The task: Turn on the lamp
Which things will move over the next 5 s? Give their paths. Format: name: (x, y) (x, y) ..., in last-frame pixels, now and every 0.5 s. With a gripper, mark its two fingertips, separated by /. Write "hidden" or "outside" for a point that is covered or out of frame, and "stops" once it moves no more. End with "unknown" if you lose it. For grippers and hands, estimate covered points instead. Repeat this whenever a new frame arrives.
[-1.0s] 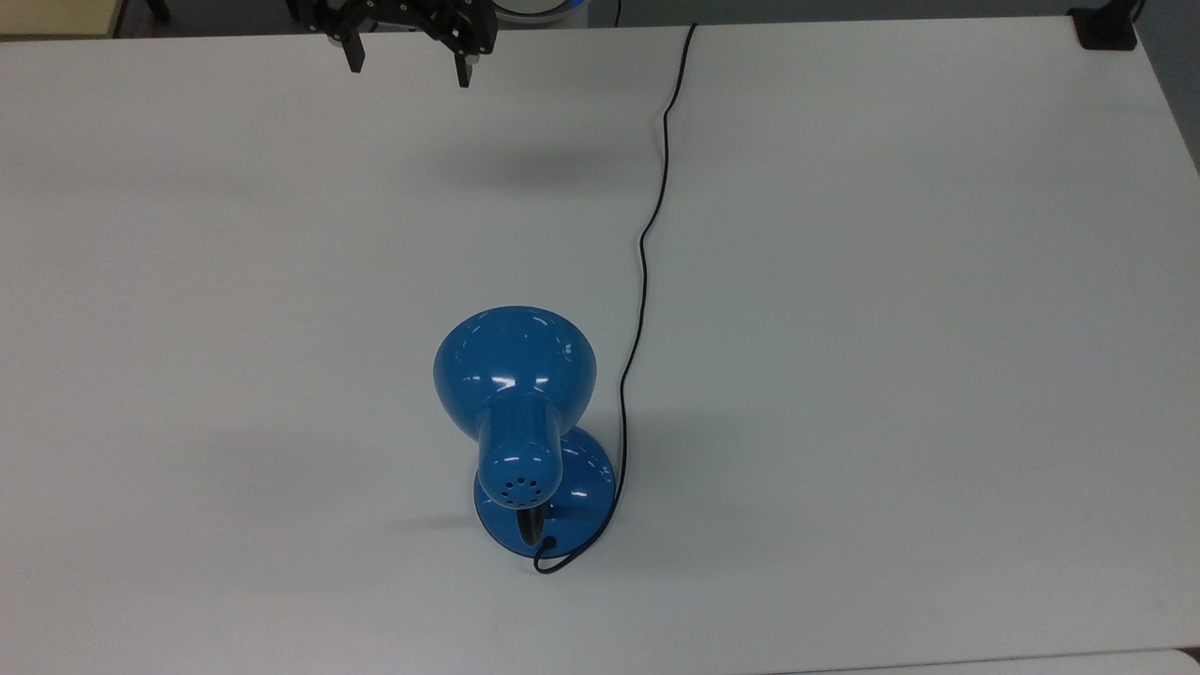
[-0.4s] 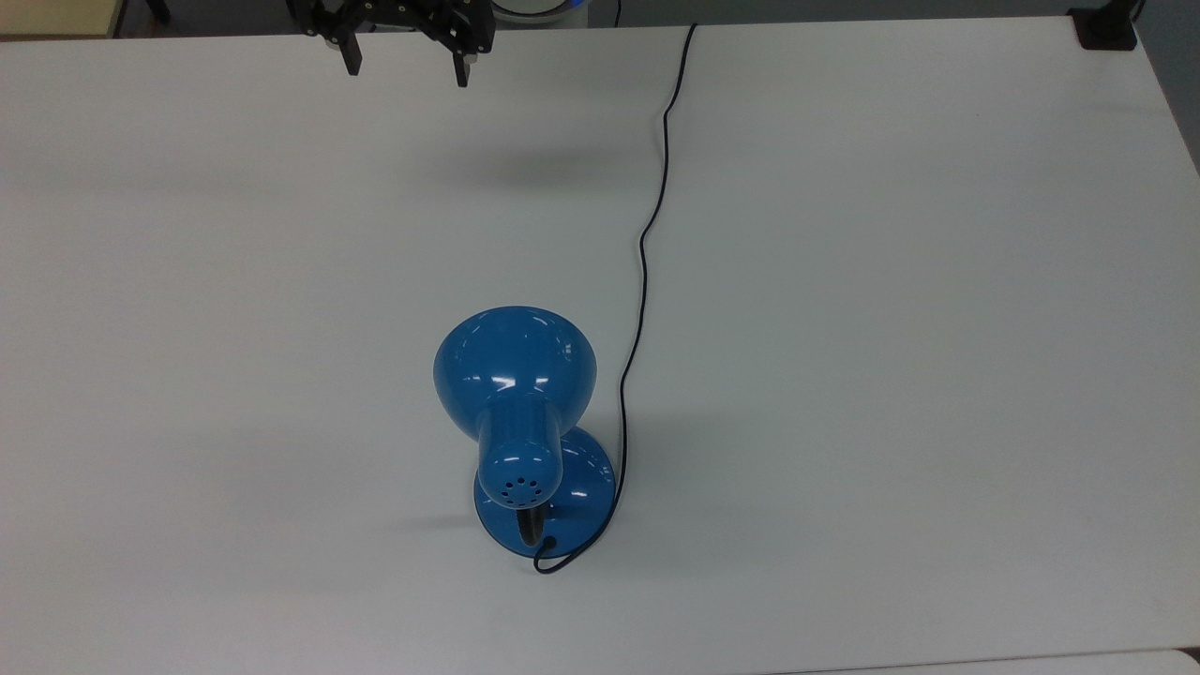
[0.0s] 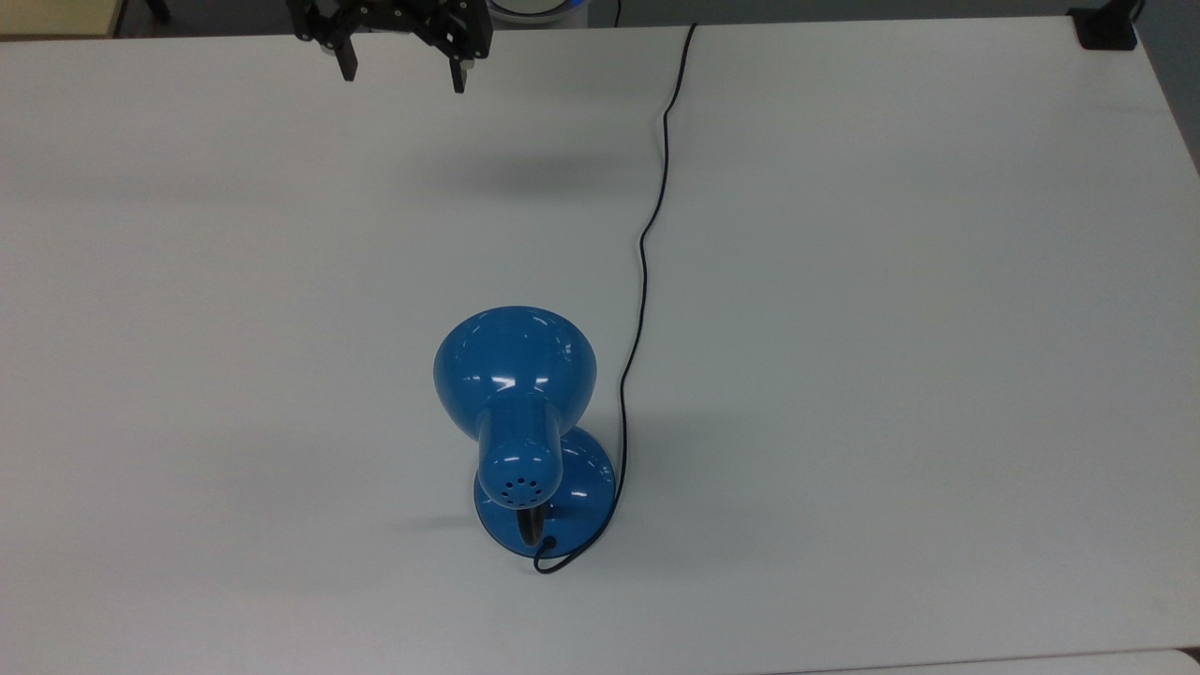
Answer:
gripper: (362, 85)/(458, 93) (396, 110)/(465, 112) (485, 182)/(486, 182) (519, 298)/(520, 298) (536, 370)/(537, 370) (552, 407)/(552, 407) (566, 435)/(567, 435) (561, 443)/(562, 443) (560, 450)/(561, 450) (561, 458)/(562, 458) (552, 452)/(553, 452)

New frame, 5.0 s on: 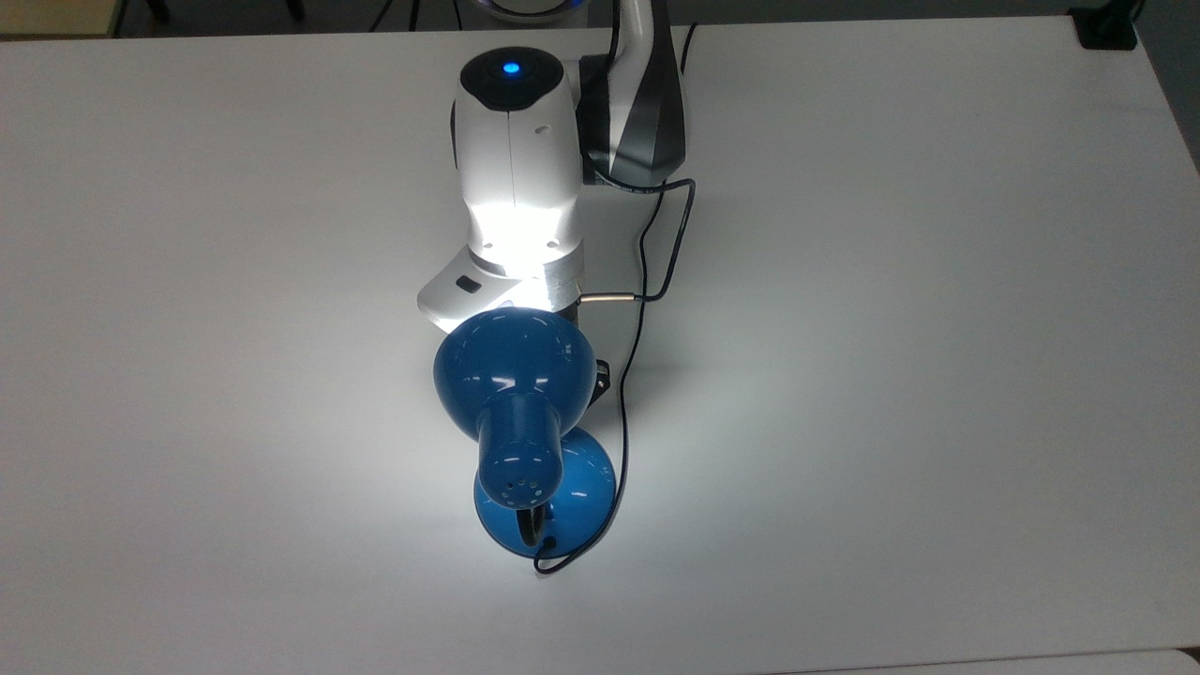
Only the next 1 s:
gripper: (550, 450)/(551, 450) (492, 355)/(493, 355) (439, 265)/(486, 268)

